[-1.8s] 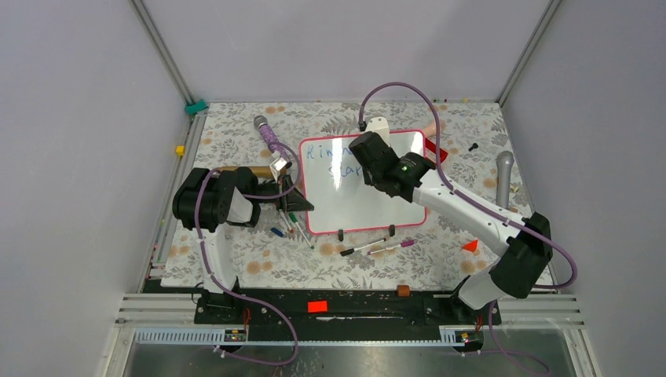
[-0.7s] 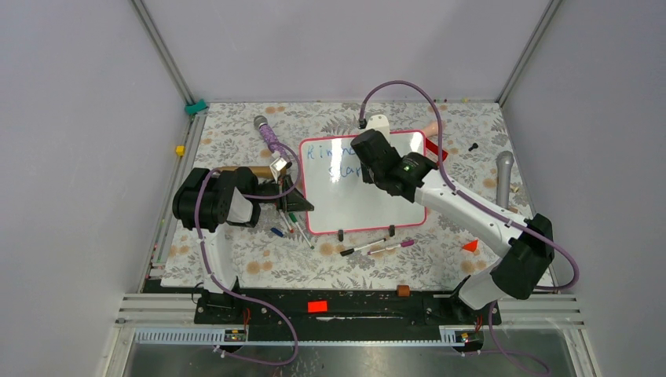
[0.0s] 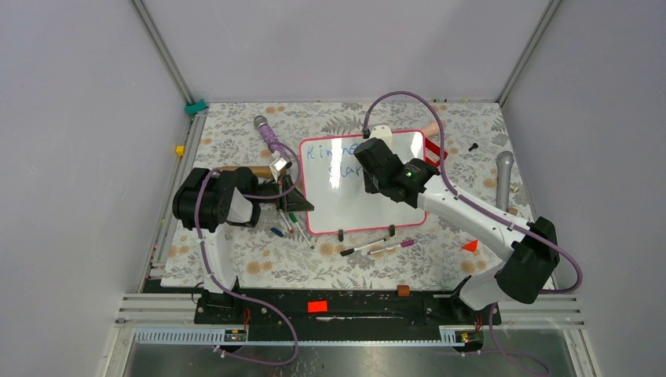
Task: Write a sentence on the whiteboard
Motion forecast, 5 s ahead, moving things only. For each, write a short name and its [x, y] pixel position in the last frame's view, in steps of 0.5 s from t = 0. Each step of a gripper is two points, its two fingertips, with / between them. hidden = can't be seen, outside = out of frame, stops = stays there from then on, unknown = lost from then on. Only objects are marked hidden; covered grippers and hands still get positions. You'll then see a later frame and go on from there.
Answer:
robot's right gripper: [372, 179]/[374, 179] [375, 173]/[377, 173] [377, 170]/[379, 169] [380, 168]/[382, 168] [379, 170]/[381, 170] [381, 178]/[383, 177] [381, 180]/[383, 180] [380, 178]/[382, 178] [358, 180]/[360, 179] [354, 197]/[356, 196] [351, 198]/[353, 197]

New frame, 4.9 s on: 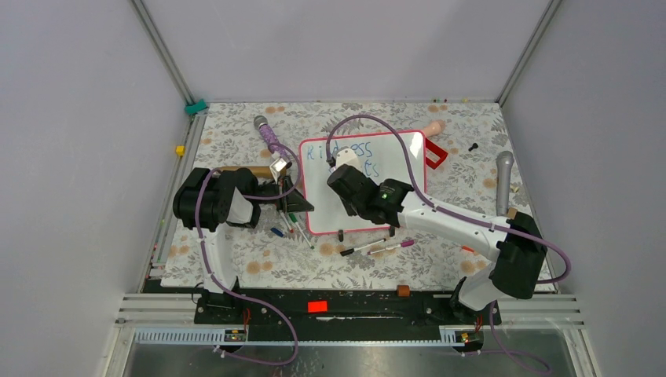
robot's right gripper: [351, 199]/[353, 198] [350, 192]/[352, 191] [351, 195]/[353, 194] [353, 194]/[355, 193] [354, 192]/[355, 191] [358, 197]/[360, 196] [359, 191]/[361, 190] [362, 187]/[364, 187] stops

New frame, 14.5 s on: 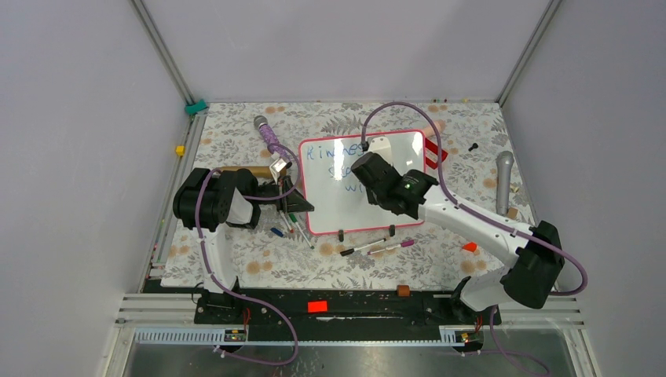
robot's right gripper: [377, 188]/[379, 188] [379, 184]/[381, 184] [380, 193]/[382, 192] [380, 193]/[382, 193] [380, 186]/[382, 186] [384, 190]/[386, 189] [385, 194]/[387, 193] [394, 185]/[396, 184] [400, 181]/[402, 181] stops

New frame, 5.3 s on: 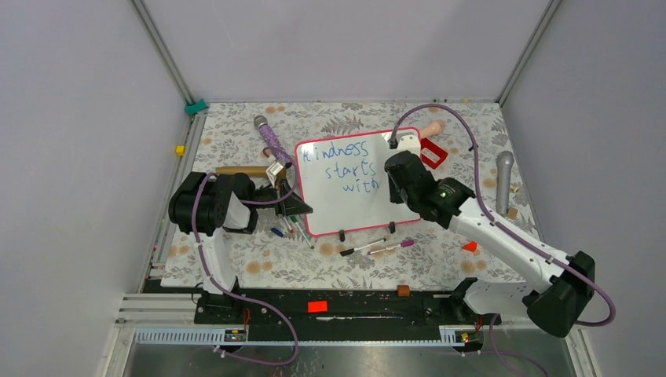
robot's right gripper: [395, 185]/[397, 185] [389, 189]/[391, 188] [387, 186]/[389, 185] [387, 186]/[389, 185] [394, 186]/[396, 186] [381, 209]/[383, 208] [373, 202]/[374, 202] [372, 202]/[374, 201] [376, 206]/[378, 206] [376, 199]/[378, 199] [379, 207]/[381, 207]

